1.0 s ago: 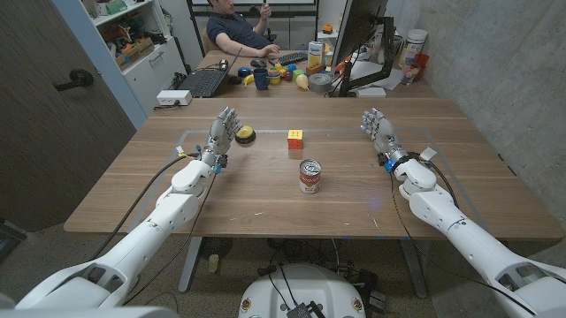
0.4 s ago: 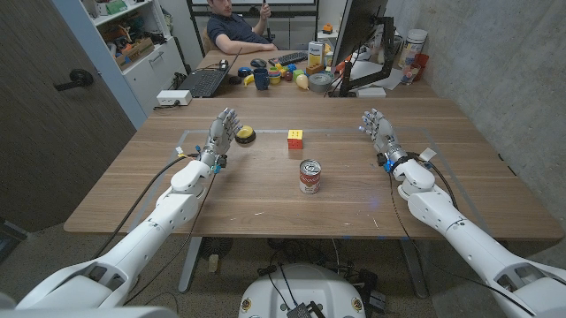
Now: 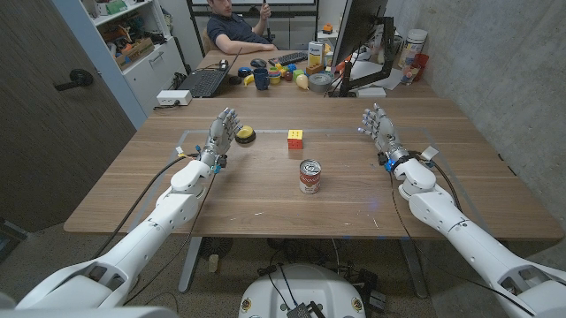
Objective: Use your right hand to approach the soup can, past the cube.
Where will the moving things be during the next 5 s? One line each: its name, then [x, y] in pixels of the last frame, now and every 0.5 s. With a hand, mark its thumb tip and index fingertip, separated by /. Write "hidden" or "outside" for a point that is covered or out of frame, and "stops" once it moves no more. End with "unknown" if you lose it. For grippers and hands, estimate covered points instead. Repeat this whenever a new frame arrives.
right robot hand: [358, 130]/[366, 110] [356, 123]/[362, 101] [351, 115]/[352, 94] [343, 109]/[339, 89] [327, 111]/[325, 91] [307, 119]/[312, 97] [301, 136]/[305, 110] [295, 152]/[298, 124] [291, 165]/[291, 135] [290, 176]/[287, 146] [290, 184]/[284, 156]

